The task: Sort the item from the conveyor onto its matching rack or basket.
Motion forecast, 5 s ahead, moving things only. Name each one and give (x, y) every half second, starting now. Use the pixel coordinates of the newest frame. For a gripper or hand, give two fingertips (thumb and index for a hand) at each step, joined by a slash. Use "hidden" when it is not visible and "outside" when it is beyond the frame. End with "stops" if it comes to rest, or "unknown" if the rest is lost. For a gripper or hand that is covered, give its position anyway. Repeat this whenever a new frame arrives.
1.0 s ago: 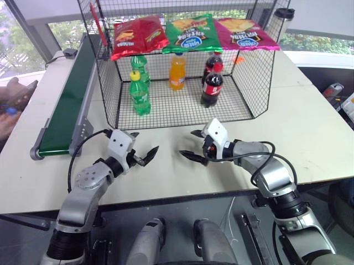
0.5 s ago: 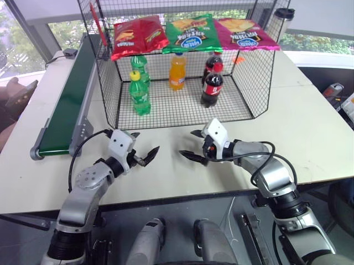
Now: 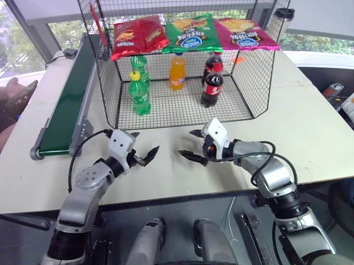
orange soda bottle with blue cap: hidden (10, 127) (71, 33) (78, 45) (70, 60) (63, 75) (55, 94) (39, 119) (48, 100) (110, 111) (165, 131)
left gripper: (140, 132)/(160, 146) (140, 132)/(160, 146) (137, 131)/(156, 144) (119, 117)/(143, 131) (85, 119)/(111, 128) (51, 127)/(82, 129) (30, 129)/(61, 127) (40, 125)/(69, 125) (54, 104)/(80, 106) (113, 113)/(134, 123) (165, 130)/(180, 149)
right gripper: (189, 132)/(178, 151) (189, 132)/(178, 151) (188, 133)/(176, 153) (183, 129)/(173, 151) (177, 128)/(171, 153) (173, 127)/(169, 156) (173, 128)/(166, 155) (173, 127)/(167, 154) (173, 126)/(167, 153) (172, 121)/(164, 148) (175, 117)/(164, 144)
human hand: outside (15, 121)/(17, 119) (69, 15)/(75, 21) (47, 22)/(48, 12) outside outside outside outside outside outside outside

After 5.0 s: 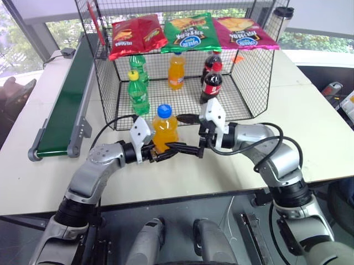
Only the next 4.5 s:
orange soda bottle with blue cap: (165, 131) (166, 130) (168, 129) (171, 128) (181, 106) (178, 92) (179, 94) (181, 96) stops
left gripper: (165, 130)/(180, 149) (166, 129)/(183, 147) (164, 128)/(181, 147) (162, 127)/(176, 147) (124, 121)/(145, 134) (131, 124)/(152, 136) (134, 125)/(155, 137) (135, 123)/(157, 136) (137, 126)/(158, 138) (138, 129)/(158, 142)
right gripper: (175, 117)/(164, 144) (171, 118)/(160, 137) (171, 118)/(161, 134) (174, 116)/(164, 132) (186, 97)/(173, 107) (185, 84)/(171, 91) (186, 85)/(171, 92) (188, 78)/(170, 85) (194, 96)/(177, 108) (192, 119)/(178, 138)

